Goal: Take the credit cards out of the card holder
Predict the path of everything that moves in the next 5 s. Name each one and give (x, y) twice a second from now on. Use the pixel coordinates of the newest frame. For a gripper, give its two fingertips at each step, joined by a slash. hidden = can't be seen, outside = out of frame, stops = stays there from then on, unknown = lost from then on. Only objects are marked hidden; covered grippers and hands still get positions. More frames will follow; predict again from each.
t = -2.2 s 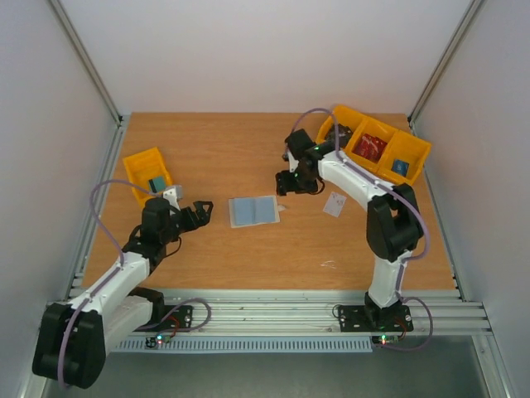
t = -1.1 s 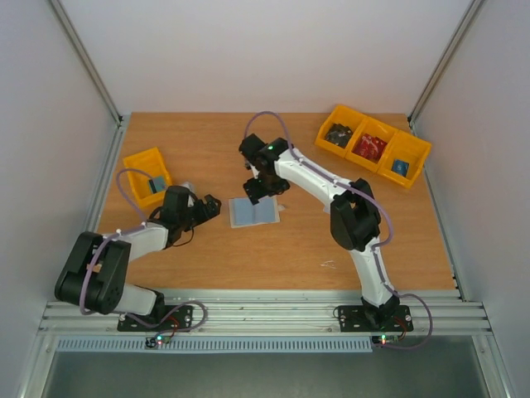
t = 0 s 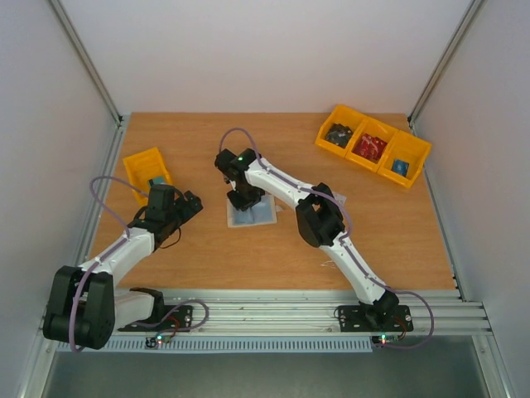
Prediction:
card holder with clear sleeves: (252, 211) (249, 199) (245, 166) (240, 169) (237, 168) (230, 168) (227, 172) (226, 173) (228, 177) stops
robot's left gripper: (178, 215)/(199, 199) (196, 202)/(216, 193) (218, 178)/(229, 186) (219, 176)/(226, 183) (222, 180)/(222, 180) stops
robot's right gripper: (244, 211)/(247, 207) (250, 191)/(250, 191) (249, 160)/(249, 160) (240, 164)/(240, 164) (238, 163)/(238, 163) (241, 166)/(247, 153) (218, 178)/(231, 155) (231, 165)/(231, 165) (234, 173)/(235, 172) (267, 164)/(276, 155) (234, 185)/(240, 166)

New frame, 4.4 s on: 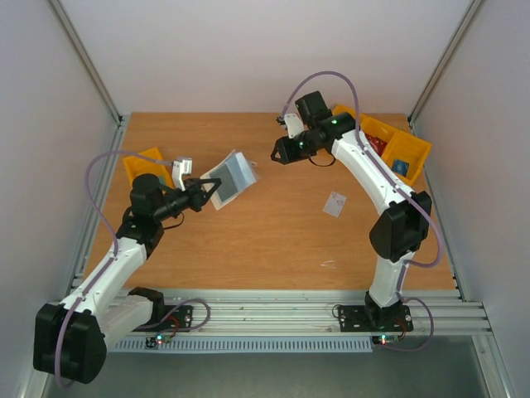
card holder with clear sleeves: (230, 178) (228, 180) (226, 182) (223, 182) (222, 179) (221, 178) (219, 178) (219, 181) (226, 182) (227, 170) (228, 174)
black credit card: hidden hidden hidden hidden hidden hidden hidden hidden (243, 178) (243, 165) (245, 173)
robot's left gripper: (219, 180)/(219, 180) (220, 181)/(221, 181) (221, 181)/(221, 181) (220, 180)/(220, 180) (217, 176)/(221, 179) (215, 175)/(218, 178) (214, 175)/(217, 178) (220, 179)/(220, 179) (220, 186)/(220, 186) (220, 178)/(220, 179) (215, 190)/(215, 191)
robot's right gripper: (271, 160)/(278, 154) (240, 180)/(245, 162) (223, 199)/(234, 174) (219, 195)/(225, 182) (220, 193)/(225, 182) (223, 187)/(226, 177) (222, 189)/(224, 179) (221, 192)/(224, 179) (234, 187)/(237, 171) (255, 182)/(258, 160) (263, 193)/(257, 152)

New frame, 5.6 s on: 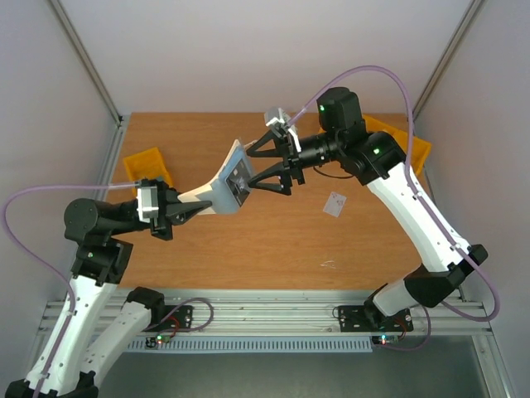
card holder with clear sleeves: (222, 182) (217, 183) (221, 186) (225, 171) (239, 155) (223, 163) (214, 163) (208, 163) (211, 163) (221, 168) (231, 166)
black credit card: (239, 182) (232, 185) (232, 192) (232, 177) (240, 159) (225, 168) (219, 168) (215, 169) (214, 171) (215, 177) (212, 178)
robot's left gripper: (209, 201)/(210, 201) (208, 203)/(209, 204) (207, 198)/(207, 199) (197, 165)/(203, 173) (192, 166)/(203, 177) (216, 181)/(218, 188) (217, 185)/(219, 192) (216, 186)/(216, 186) (214, 187)/(214, 187) (213, 193)/(213, 193) (210, 194)/(210, 194)
robot's right gripper: (253, 189)/(245, 149) (242, 193)/(231, 156) (238, 203)/(224, 177) (233, 185)/(232, 184) (241, 161)/(242, 160) (226, 173)/(226, 172) (219, 174)/(219, 173) (219, 182)/(220, 170) (233, 177)/(233, 176) (245, 177)/(245, 177) (254, 173)/(254, 173)

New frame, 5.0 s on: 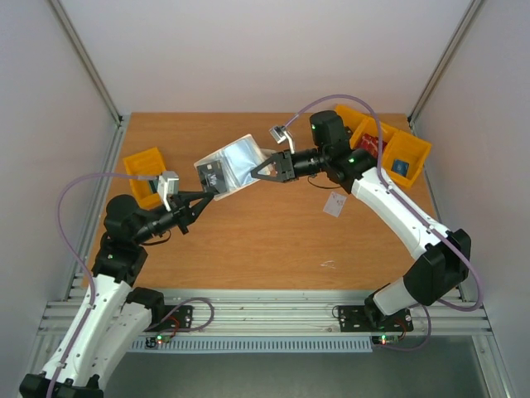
card holder with clear sleeves: (232, 167) (219, 148) (216, 131) (223, 146) (227, 184) (229, 213) (225, 214) (224, 210) (226, 201) (231, 198) (232, 195)
black credit card: (212, 178) (212, 158) (204, 140) (208, 150) (219, 183) (227, 209) (223, 208) (222, 203) (225, 192) (232, 189) (234, 188)
robot's left gripper: (210, 194)/(210, 194) (214, 177)/(214, 177) (207, 162)/(207, 162) (219, 158)/(219, 158) (232, 217)/(232, 217) (229, 218)/(229, 218) (225, 218)/(225, 218) (223, 215)/(223, 215) (226, 201)/(226, 201) (232, 199)/(232, 199) (233, 199)/(233, 199)
robot's right gripper: (254, 173)/(254, 173) (237, 162)/(237, 162) (234, 143)/(234, 143) (242, 153)/(242, 153) (267, 212)/(275, 212) (237, 181)/(241, 177) (227, 196)/(232, 194) (225, 198)/(231, 196) (233, 182)/(237, 183) (230, 179)/(233, 180) (240, 177)/(240, 177)

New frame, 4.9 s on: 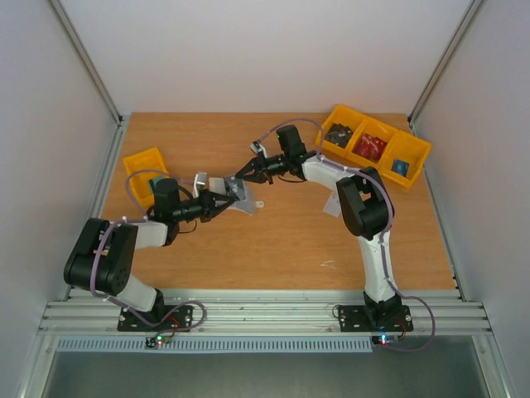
card holder with clear sleeves: (232, 195) (232, 197) (233, 200) (233, 201) (232, 200) (222, 198) (229, 201) (245, 213) (246, 216) stops
black credit card: (234, 188) (232, 188) (230, 188) (230, 188) (228, 188) (219, 186) (231, 191) (245, 200) (248, 200) (254, 190) (318, 130)
robot's left gripper: (233, 199)/(233, 199) (230, 198)/(230, 198) (230, 199)/(230, 199) (230, 199)/(230, 199) (230, 199)/(230, 199) (218, 196)/(218, 196) (230, 202)/(230, 202) (239, 213)/(239, 213) (239, 214)/(239, 214) (232, 209)/(241, 218) (219, 197)/(236, 208)
robot's right gripper: (237, 177)/(237, 177) (256, 169)/(256, 169) (234, 181)/(237, 182) (244, 186)/(248, 187) (236, 187)/(236, 187) (249, 188)/(249, 188) (246, 179)/(247, 178) (240, 181)/(239, 170) (244, 196)/(244, 194) (253, 182)/(253, 182) (316, 116)/(316, 116)

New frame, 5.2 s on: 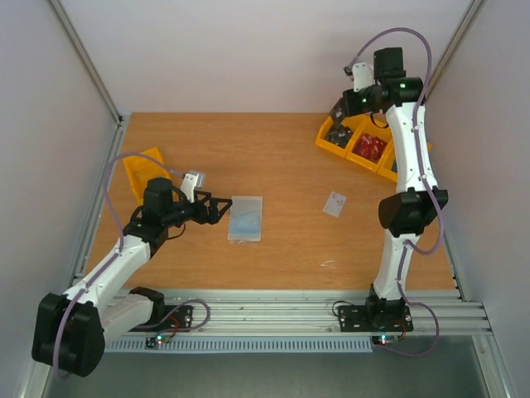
black credit card: (339, 110) (340, 124) (339, 127) (338, 134) stops
robot's left gripper: (211, 193)/(231, 202) (203, 187)/(225, 192) (203, 187)/(225, 191) (203, 188)/(225, 192) (203, 187)/(225, 190) (196, 179)/(220, 182) (163, 191)/(193, 190) (151, 198)/(183, 200) (143, 202)/(175, 200) (132, 203)/(163, 196) (145, 185)/(174, 180)
robot's right gripper: (339, 104)/(339, 104) (337, 121)/(337, 121) (332, 118)/(332, 118) (330, 130)/(330, 129) (340, 123)/(347, 111) (336, 109)/(356, 86) (347, 160)/(377, 141) (347, 200)/(378, 188) (343, 202)/(371, 192) (339, 191)/(366, 180) (343, 188)/(370, 178)

